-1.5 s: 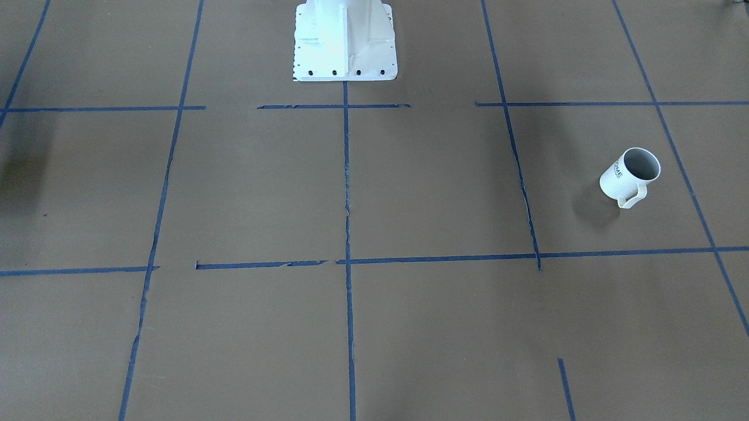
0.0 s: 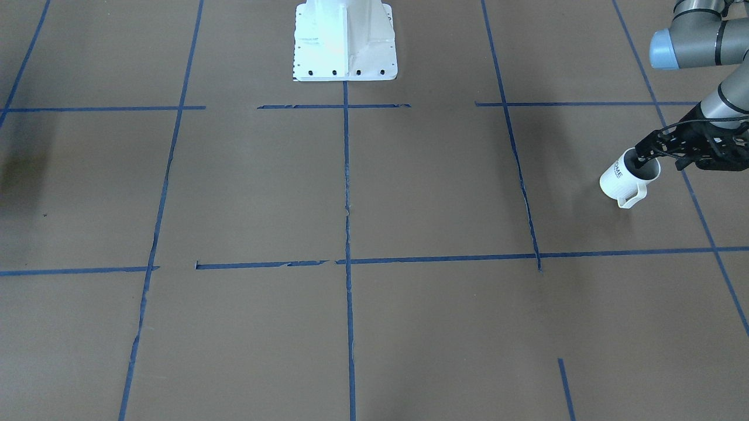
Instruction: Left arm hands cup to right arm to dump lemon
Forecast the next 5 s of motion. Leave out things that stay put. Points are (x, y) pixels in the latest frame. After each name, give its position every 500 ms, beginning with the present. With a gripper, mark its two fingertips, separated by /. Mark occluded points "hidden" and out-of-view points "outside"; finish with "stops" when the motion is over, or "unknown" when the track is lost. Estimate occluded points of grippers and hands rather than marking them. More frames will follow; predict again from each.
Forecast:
white mug: (628, 177) (628, 177) (619, 184) (609, 192) (573, 198) (501, 201) (448, 203) (412, 206) (393, 204) (377, 201) (363, 193)
yellow-green lemon: hidden hidden hidden hidden hidden hidden hidden (401, 209) (388, 207) (373, 205) (359, 196)
robot's left gripper: (674, 170)/(636, 168) (660, 172)/(641, 172) (648, 170)/(646, 170) (646, 180)/(644, 180) (603, 191)/(601, 191) (526, 189)/(525, 189) (457, 190)/(456, 191) (427, 187)/(425, 188) (412, 189)/(410, 190) (394, 183)/(393, 184) (379, 172)/(378, 174)
robot's right gripper: outside outside outside outside outside (44, 232)/outside (157, 223)/(114, 265) (303, 195)/(267, 233) (350, 177)/(316, 210) (357, 173)/(323, 206) (358, 172)/(325, 205)

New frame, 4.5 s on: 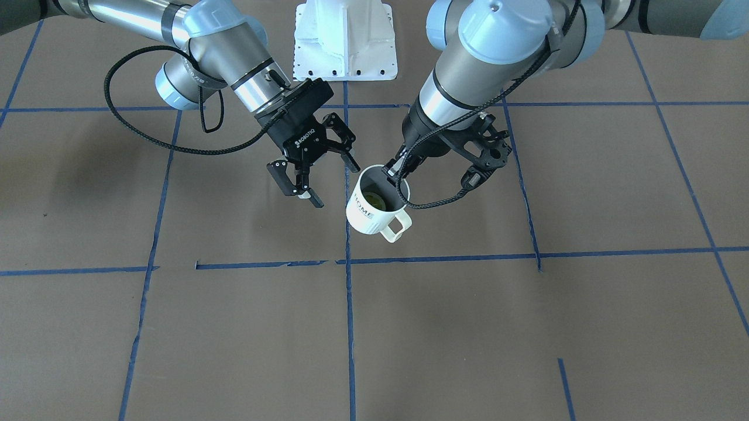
white mug: (376, 201) (362, 192) (349, 183) (346, 180) (344, 176) (337, 178) (327, 185) (307, 195) (220, 229) (113, 206) hidden
yellow-green lemon: (372, 205) (358, 195) (344, 186) (342, 183) (339, 180) (333, 183) (323, 189) (304, 199) (221, 232) (122, 210) hidden
robot's left gripper: (393, 182)/(392, 184) (378, 172)/(377, 173) (366, 164)/(364, 165) (359, 159)/(358, 161) (356, 156)/(353, 158) (380, 143)/(358, 157) (453, 153)/(415, 174) (530, 186)/(489, 194) (627, 199)/(583, 196) (667, 195)/(622, 190) (666, 193)/(621, 190)
robot's right gripper: (357, 173)/(323, 206) (358, 172)/(325, 205) (359, 172)/(325, 204) (359, 172)/(325, 204) (359, 172)/(328, 202) (356, 173)/(326, 202) (351, 177)/(321, 205) (327, 194)/(294, 222) (247, 230)/(205, 253) (150, 213)/(100, 230) (46, 168)/outside

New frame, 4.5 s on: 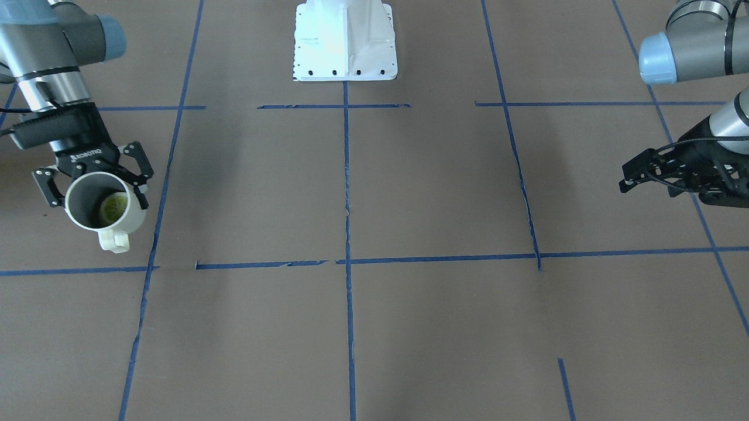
robot's right gripper: (143, 210)/(91, 227) (39, 166)/outside outside outside outside outside outside outside outside outside outside

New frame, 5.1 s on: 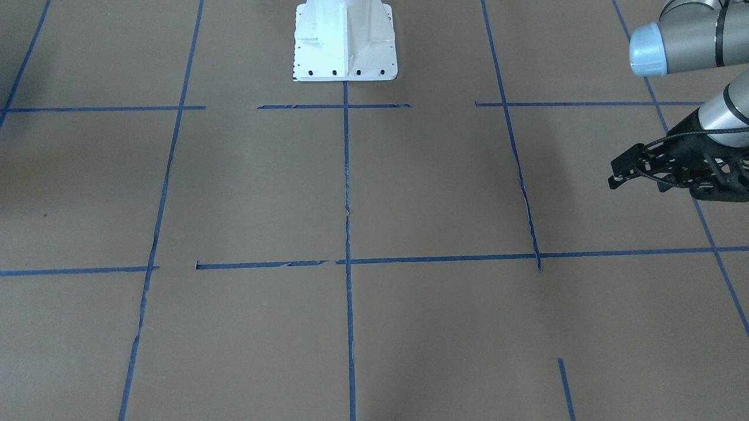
white mug: hidden hidden hidden hidden hidden (33, 221) (92, 222) (212, 223) (265, 215) (306, 205) (347, 195)
robot's left gripper: (657, 189)/(612, 186) (656, 189)/(610, 186) (655, 189)/(610, 186) (655, 190)/(609, 187) (655, 189)/(610, 186) (654, 189)/(608, 186) (627, 188)/(580, 183) (568, 191)/(522, 187) (507, 191)/(462, 196) (446, 174)/(401, 181) (415, 166)/(371, 172)
robot's right gripper: outside outside outside outside outside (14, 199)/outside (131, 236)/(86, 250) (241, 234)/(196, 247) (312, 219)/(273, 231) (355, 209)/(318, 222) (370, 199)/(332, 212)

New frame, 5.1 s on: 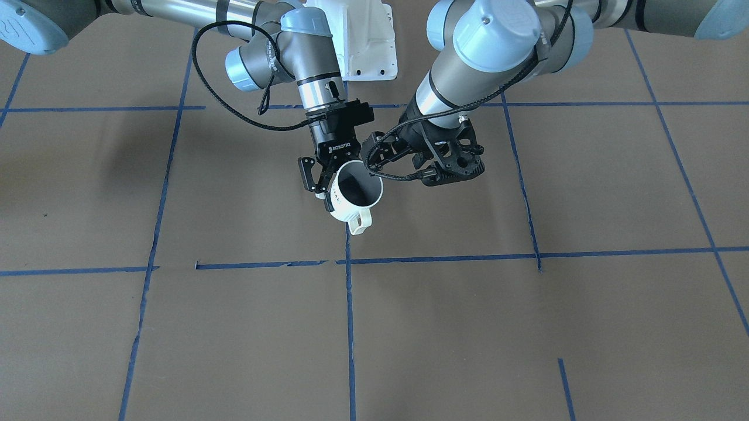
robot's left gripper: (412, 167)/(369, 173) (408, 175)/(369, 182) (396, 183)/(363, 190) (391, 184)/(362, 189) (385, 185)/(366, 188) (380, 183)/(367, 185) (374, 184)/(372, 184) stops

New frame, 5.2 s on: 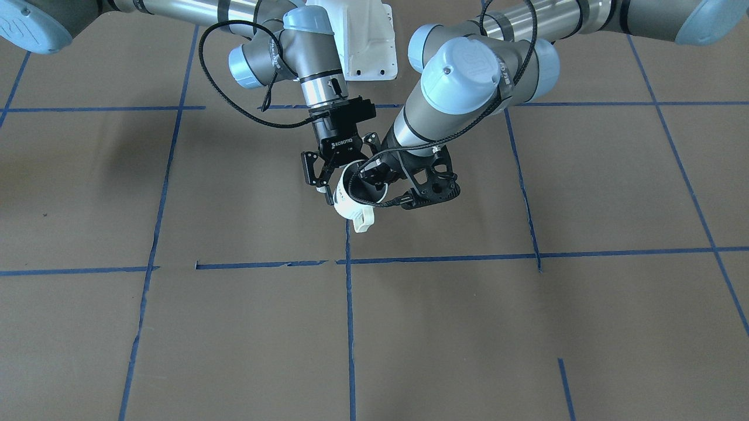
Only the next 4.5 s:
white mug: (359, 194) (375, 211) (425, 214) (495, 208) (558, 202) (580, 189) (603, 176) (610, 172) stops
robot's left gripper: (378, 188)/(376, 188) (388, 200)/(386, 200) (436, 230)/(434, 230) (516, 228)/(514, 229) (586, 193)/(584, 193) (623, 168)/(621, 168) (628, 168)/(626, 168) (653, 168)/(627, 169) (743, 158)/(695, 154) outside/(745, 132)
robot's right gripper: (375, 190)/(334, 204) (374, 189)/(334, 203) (375, 188)/(334, 203) (360, 208)/(317, 225) (289, 245)/(241, 263) (202, 256)/(150, 273) (114, 256)/(58, 277) (50, 253)/outside outside outside

